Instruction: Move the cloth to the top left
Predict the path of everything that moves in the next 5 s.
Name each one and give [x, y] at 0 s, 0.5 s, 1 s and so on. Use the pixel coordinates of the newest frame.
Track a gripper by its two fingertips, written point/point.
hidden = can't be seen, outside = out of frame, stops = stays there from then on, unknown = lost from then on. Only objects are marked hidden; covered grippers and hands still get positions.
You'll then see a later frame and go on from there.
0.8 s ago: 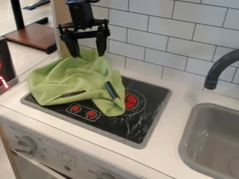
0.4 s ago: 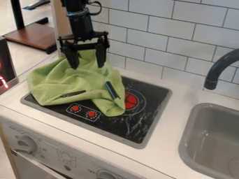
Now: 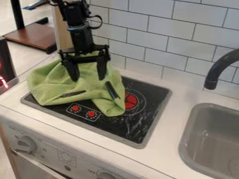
green cloth: [77, 81] [77, 81] [77, 81] [78, 82] [76, 81] [74, 80] [72, 79] [68, 81] [66, 81] [67, 82] [68, 84]
black robot gripper: [75, 81]/[102, 80] [94, 83]/[120, 82] [101, 86]/[126, 86] [105, 87]/[118, 87] [96, 76]/[106, 76] [87, 65]/[95, 65] [78, 55]/[83, 53] [62, 62]/[67, 61] [57, 72]/[63, 71] [53, 77]/[63, 78] [49, 67]/[69, 72]

